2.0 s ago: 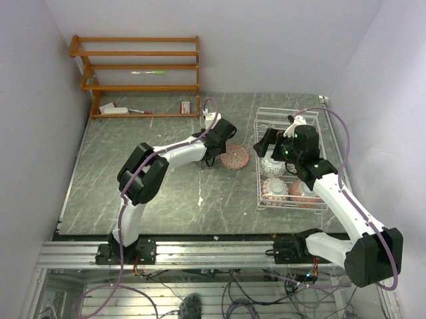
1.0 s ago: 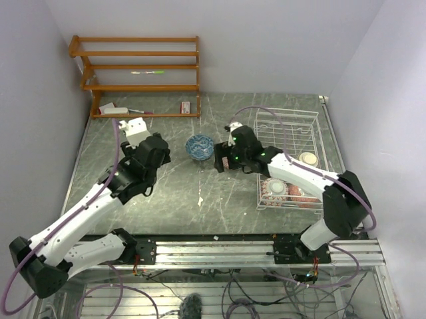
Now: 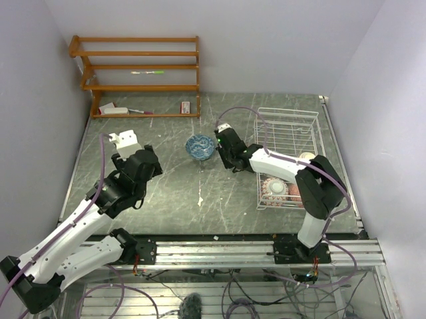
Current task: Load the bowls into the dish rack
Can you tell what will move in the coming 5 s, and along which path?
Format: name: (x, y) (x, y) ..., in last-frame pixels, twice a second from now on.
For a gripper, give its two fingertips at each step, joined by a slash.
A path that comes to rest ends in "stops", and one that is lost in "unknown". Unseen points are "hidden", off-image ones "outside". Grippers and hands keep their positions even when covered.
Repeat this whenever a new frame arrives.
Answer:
dotted white bowl with red interior: hidden (236, 130) (256, 125) (268, 128) (268, 128) (272, 130) (274, 130) (269, 129) (271, 130) (272, 134) (272, 134)
robot's right gripper: (227, 161)/(228, 161) (227, 134)/(228, 134) (259, 120)/(259, 120) (272, 124)/(272, 124) (273, 124)/(274, 124) (277, 125)/(277, 126) (278, 125)/(278, 125) (276, 123)/(276, 124) (282, 135)/(283, 138) (288, 130)/(292, 137) (267, 110)/(282, 116)

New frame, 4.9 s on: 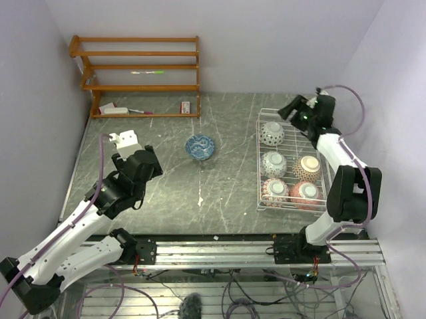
dotted white bowl with red interior: (272, 134) (272, 134) (272, 134) (293, 135) (303, 136) stops
dotted white bowl with blue interior: (200, 147) (200, 147) (200, 147) (200, 147) (200, 147) (200, 147) (200, 147) hidden hidden hidden (247, 126)
robot's left gripper: (134, 165)/(154, 160) (134, 165)/(154, 160) (135, 166)/(155, 160) (139, 165)/(159, 160) (141, 166)/(161, 162) (140, 166)/(159, 161) (129, 165)/(149, 160) (124, 167)/(145, 161) stops
robot's right gripper: (279, 112)/(291, 119) (266, 121)/(284, 126) (267, 127)/(286, 130) (285, 131)/(303, 136) (298, 135)/(317, 143) (255, 113)/(276, 115) (192, 141)/(207, 132) (184, 161)/(194, 151) (193, 157)/(194, 156) (193, 143)/(194, 142) (243, 115)/(244, 115)

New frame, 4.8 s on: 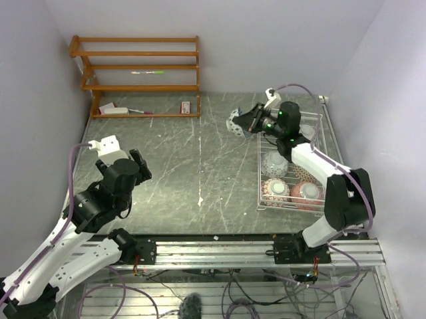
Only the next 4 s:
dotted white bowl with blue interior: (238, 124) (264, 130) (270, 132) (276, 133) (273, 131) (270, 127) (271, 129) (272, 135) (274, 139)
robot's right gripper: (233, 119)/(234, 120) (271, 119)/(272, 119) (273, 124)/(273, 125) (275, 124)/(275, 126) (280, 123)/(280, 124) (276, 117)/(275, 118) (280, 120)/(280, 122) (285, 128)/(286, 133) (287, 128)/(291, 136)

